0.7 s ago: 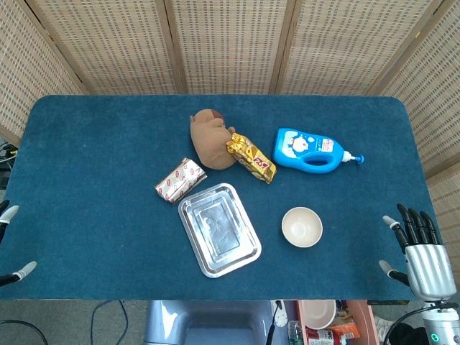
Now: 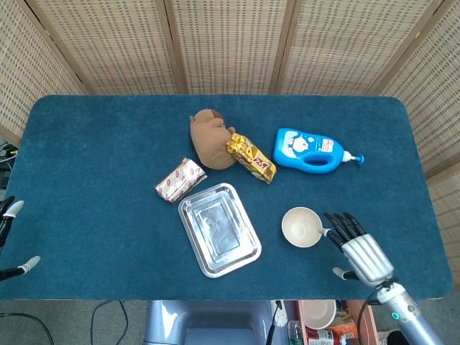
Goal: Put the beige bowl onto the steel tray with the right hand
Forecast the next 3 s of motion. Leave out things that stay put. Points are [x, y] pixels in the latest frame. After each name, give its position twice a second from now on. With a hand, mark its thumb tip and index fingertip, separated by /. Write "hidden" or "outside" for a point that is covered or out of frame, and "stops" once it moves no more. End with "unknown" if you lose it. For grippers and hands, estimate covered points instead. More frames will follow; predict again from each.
beige bowl: [302, 227] [302, 227] [294, 225] [250, 225] [208, 225] stops
left robot hand: [39, 257]/[22, 202] [38, 254]/[22, 198] [39, 253]/[23, 198] [38, 250]/[22, 195] stops
right robot hand: [334, 270]/[320, 230] [309, 259]/[298, 233] [298, 247]/[292, 232] [257, 244]/[251, 231] [218, 243]/[209, 227] [231, 239]/[211, 211] [283, 221]/[257, 183]

